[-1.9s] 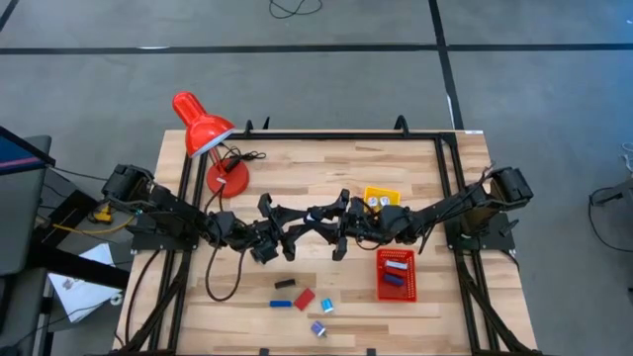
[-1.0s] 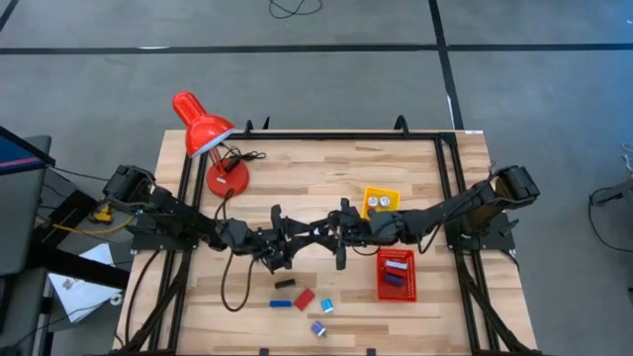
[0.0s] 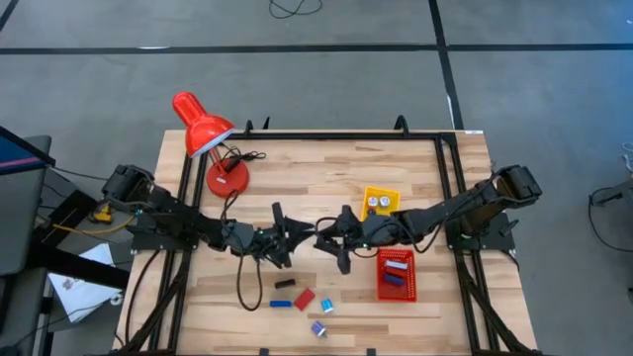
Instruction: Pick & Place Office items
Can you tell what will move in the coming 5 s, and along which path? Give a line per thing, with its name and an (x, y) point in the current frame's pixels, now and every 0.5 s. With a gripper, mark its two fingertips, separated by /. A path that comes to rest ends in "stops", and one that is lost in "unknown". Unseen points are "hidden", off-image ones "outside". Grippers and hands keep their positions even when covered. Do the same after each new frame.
robot's left gripper: (314, 225)/(315, 230) (292, 219)/(293, 225) (287, 223)/(288, 229) (286, 224)/(286, 230) (286, 224)/(286, 230) (286, 234)/(286, 241) (297, 254)/(296, 260) (297, 249)/(295, 255) stops
robot's right gripper: (314, 246)/(315, 236) (328, 251)/(331, 244) (352, 235)/(356, 228) (382, 222)/(387, 215) (384, 222)/(387, 215) (365, 220)/(369, 213) (312, 242)/(316, 235) (338, 261)/(341, 253) (355, 266)/(359, 259) stops

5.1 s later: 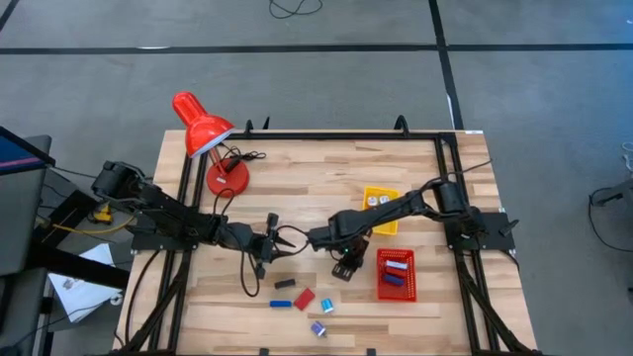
robot's left gripper: (296, 248)/(294, 253) (296, 248)/(294, 253) (296, 248)/(294, 253) (296, 248)/(294, 253) (296, 248)/(294, 253) (296, 248)/(294, 253) (295, 247)/(294, 253) (296, 246)/(294, 252) (296, 246)/(294, 252) (292, 242)/(291, 248) (276, 243)/(271, 261)
robot's right gripper: (355, 269)/(360, 258) (354, 264)/(359, 253) (357, 263)/(363, 252) (358, 262)/(363, 254) (358, 261)/(362, 254) (377, 225)/(381, 218) (381, 218)/(386, 211) (383, 214)/(387, 208) (379, 213)/(385, 204) (379, 209)/(385, 199) (343, 228)/(348, 216)

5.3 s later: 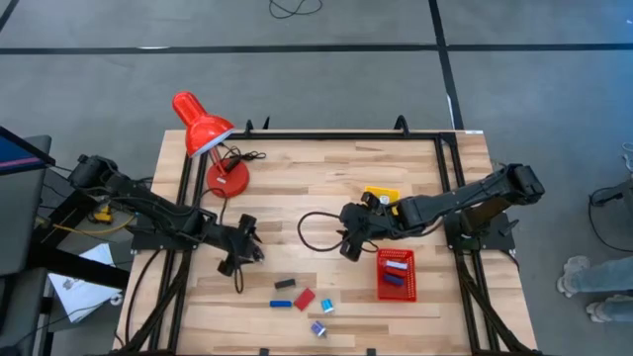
small black ink bottle: (257, 255) (259, 255) (260, 254) (279, 265) (281, 273) (281, 272) (282, 272) hidden hidden hidden hidden
robot's left gripper: (262, 243)/(253, 261) (261, 246)/(253, 260) (264, 250)/(260, 257) (281, 262)/(278, 271) (282, 270)/(278, 279) (283, 271)/(278, 279) (284, 268)/(280, 276) (283, 270)/(279, 278) (287, 263)/(278, 279) (292, 250)/(280, 273) (292, 250)/(280, 273)
robot's right gripper: (338, 230)/(343, 218) (337, 220)/(342, 209) (336, 221)/(342, 210) (310, 241)/(310, 227) (296, 271)/(291, 249) (292, 284)/(285, 261) (284, 288)/(277, 267) (281, 280)/(278, 270) (293, 278)/(290, 268) (359, 241)/(362, 232) (382, 221)/(387, 214)

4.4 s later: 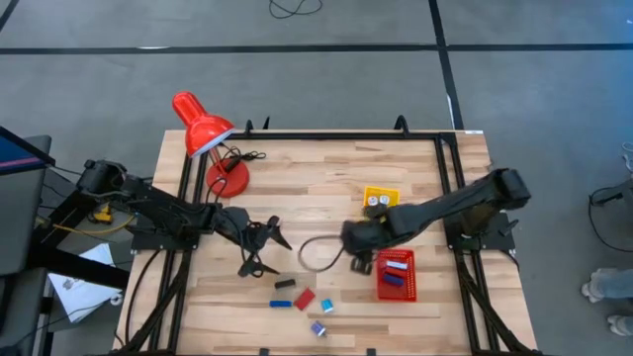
robot's left gripper: (292, 251)/(280, 273) (292, 250)/(280, 273) (292, 250)/(280, 273) (292, 250)/(280, 273) (292, 250)/(280, 273) (292, 250)/(280, 273) (292, 250)/(280, 273) (285, 259)/(274, 282) (277, 263)/(273, 286) (280, 268)/(276, 290) (283, 269)/(280, 289)
robot's right gripper: (352, 250)/(354, 241) (382, 220)/(387, 214) (383, 225)/(388, 219) (381, 229)/(388, 221) (381, 229)/(388, 221) (380, 232)/(389, 221) (383, 230)/(394, 216) (349, 238)/(356, 220) (341, 235)/(348, 218) stops

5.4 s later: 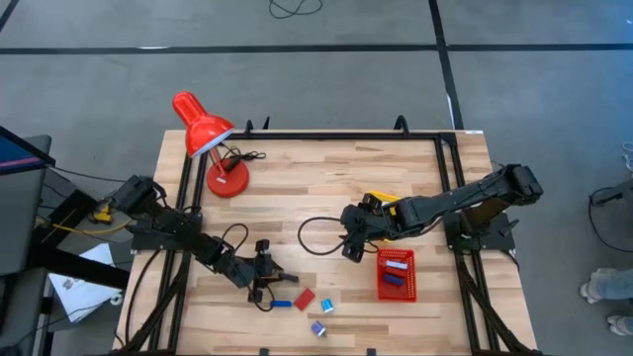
flat black box: (289, 278) (298, 266) (298, 259) (297, 259) (298, 259) (298, 259) (299, 264) (309, 275) (342, 281) (379, 285) (393, 282)
robot's left gripper: (283, 271)/(282, 280) (289, 267)/(288, 271) (295, 249)/(295, 251) (291, 249)/(292, 250) (291, 248)/(292, 250) (294, 245)/(295, 247) (285, 244)/(288, 254) (261, 217)/(267, 233) (257, 211)/(263, 229) stops
robot's right gripper: (340, 236)/(348, 218) (332, 243)/(342, 229) (309, 262)/(314, 251) (299, 263)/(300, 254) (300, 264)/(300, 259) (300, 263)/(300, 261) (303, 267)/(302, 266) (310, 272)/(309, 270) (350, 281)/(350, 279) (382, 286)/(382, 284) (399, 281)/(399, 279)

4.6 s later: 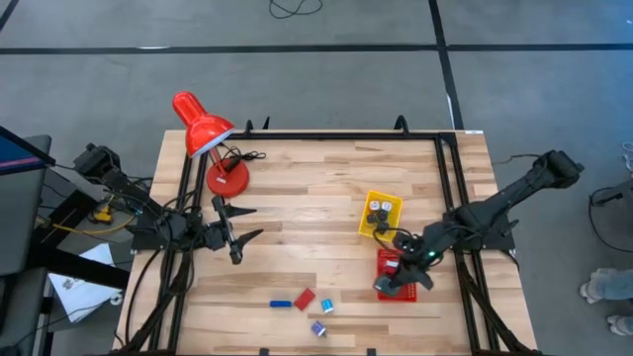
robot's left gripper: (257, 211)/(263, 229) (258, 206)/(264, 224) (258, 196)/(266, 213) (258, 191)/(266, 207) stops
robot's right gripper: (388, 286)/(388, 284) (400, 281)/(399, 279) (399, 282)/(399, 280) (397, 289)/(397, 287) (395, 292)/(395, 289) (398, 289)/(398, 286) (396, 291)/(396, 287) (395, 295)/(396, 286) (392, 304)/(393, 291) (389, 307)/(389, 294) (386, 308)/(386, 295)

